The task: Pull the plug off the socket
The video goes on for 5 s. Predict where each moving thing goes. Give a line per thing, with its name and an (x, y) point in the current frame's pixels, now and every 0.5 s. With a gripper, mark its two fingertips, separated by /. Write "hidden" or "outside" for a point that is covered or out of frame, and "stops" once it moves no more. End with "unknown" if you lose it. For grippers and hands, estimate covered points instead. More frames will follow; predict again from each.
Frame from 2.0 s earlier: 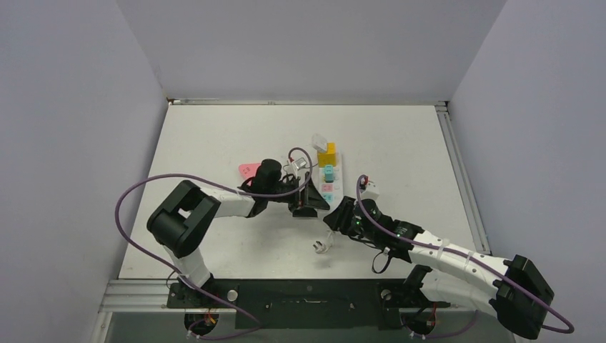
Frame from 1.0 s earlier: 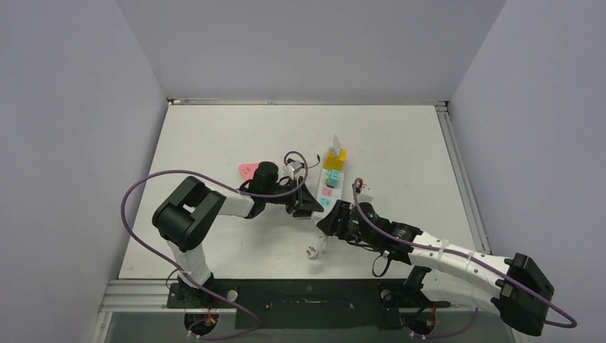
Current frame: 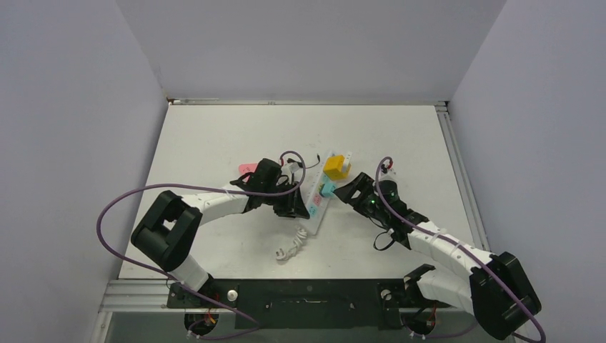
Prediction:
robot's right gripper: (335, 191)/(346, 199) (327, 190)/(336, 196) (326, 190)/(334, 195) (329, 192)/(335, 197) (325, 190)/(331, 194) stops

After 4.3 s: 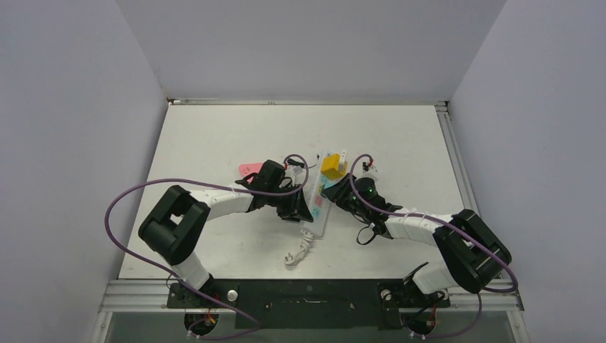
teal plug: (328, 188) (327, 188) (327, 188) (327, 188) (327, 188) (328, 188) (330, 189) (331, 190) (332, 190) (335, 190) (353, 186)
robot's right gripper: (324, 191)/(328, 193) (323, 191)/(327, 193) (325, 191)/(329, 193) (323, 191)/(328, 194) (326, 191)/(330, 193) (324, 191)/(329, 194) (329, 191)/(333, 194) (327, 193)/(332, 195) (330, 191)/(335, 193) (330, 192)/(335, 194) (349, 188)/(354, 190)

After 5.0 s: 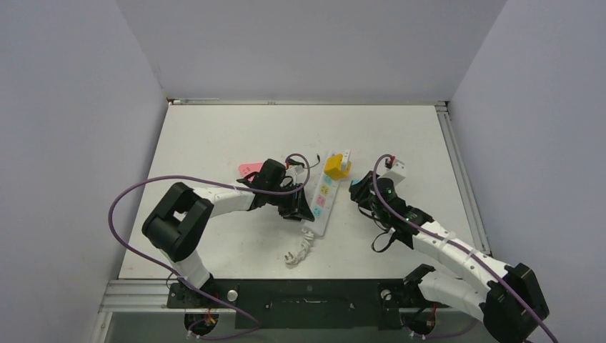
white plug: (346, 158) (346, 158) (346, 158) (346, 158) (346, 158) (347, 161) (349, 166) (349, 167) (349, 168) (349, 171) (349, 178)
teal plug: (355, 186) (368, 192) (379, 198) stops
robot's left gripper: (309, 220)/(313, 219) (309, 220)/(313, 219) (309, 220)/(313, 219) (309, 220)/(313, 219) (310, 220)/(314, 220) (310, 220)/(314, 220) (310, 220)/(314, 220) (310, 220)/(314, 220) (310, 220)/(314, 220) (297, 202)/(316, 200) (304, 198)/(324, 198)
robot's right gripper: (352, 187)/(358, 190) (376, 192)/(381, 195) (375, 194)/(384, 201) (376, 188)/(394, 201) (348, 160)/(368, 170) (335, 157)/(354, 164) (347, 162)/(363, 170) (345, 155)/(359, 163) (346, 159)/(351, 162) (347, 166)/(349, 167) (348, 174)/(350, 175)

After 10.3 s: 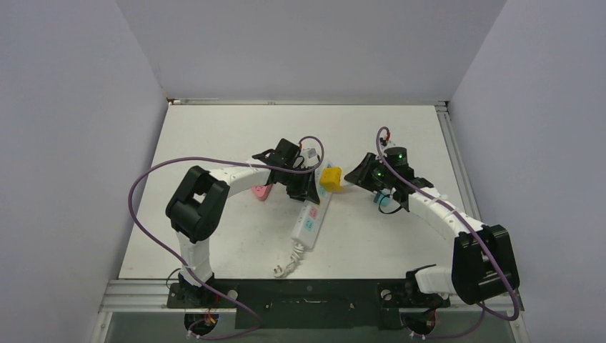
white power strip: (315, 207) (315, 206) (314, 206) (313, 206) (312, 209) (308, 219) (307, 221) (307, 225) (306, 224) (311, 227) (312, 228)
yellow cube adapter: (331, 179) (331, 180) (331, 180) (331, 180) (330, 183) (325, 194) stops
robot's left gripper: (313, 202)/(318, 202) (313, 202)/(318, 202) (313, 202)/(318, 202) (312, 202)/(317, 202) (312, 201)/(318, 201) (305, 196)/(322, 198) (308, 192)/(325, 192) (308, 194)/(326, 193) (307, 192)/(325, 190) (302, 187)/(321, 185) (310, 193)/(328, 193)
robot's right gripper: (345, 178)/(348, 179) (343, 179)/(346, 180) (346, 179)/(348, 181) (344, 180)/(347, 181) (344, 179)/(347, 180) (339, 193)/(342, 194) (337, 192)/(340, 193) (334, 193)/(337, 193) stops

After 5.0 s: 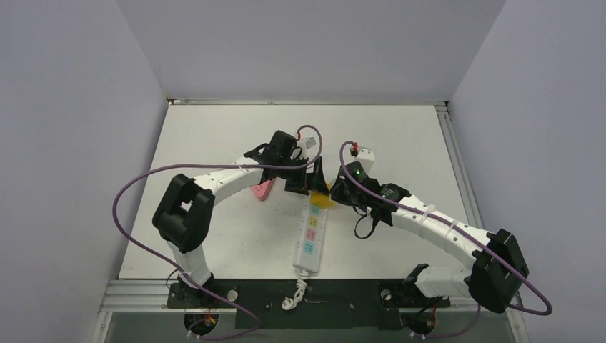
white power strip: (312, 228) (315, 228) (319, 227) (327, 228) (328, 228) (330, 229) (332, 230) (334, 230) stops
yellow cube adapter: (322, 196) (324, 195) (326, 194) (331, 196) (333, 196) (336, 197) (339, 197) (342, 198) stops
robot's left gripper: (310, 193)/(328, 193) (309, 195)/(328, 195) (316, 194)/(327, 193) (322, 195)/(328, 195) (325, 195)/(329, 195) (329, 195)/(332, 195) (330, 196)/(332, 196) (335, 196)/(337, 196) stops
robot's right gripper: (331, 190)/(335, 191) (331, 190)/(334, 191) (332, 188)/(336, 188) (333, 189)/(336, 190) (335, 188)/(338, 189) (338, 190)/(341, 191) (335, 189)/(339, 189) (341, 190)/(344, 191) (342, 189)/(346, 190) (342, 192)/(346, 193) (343, 179)/(346, 180)

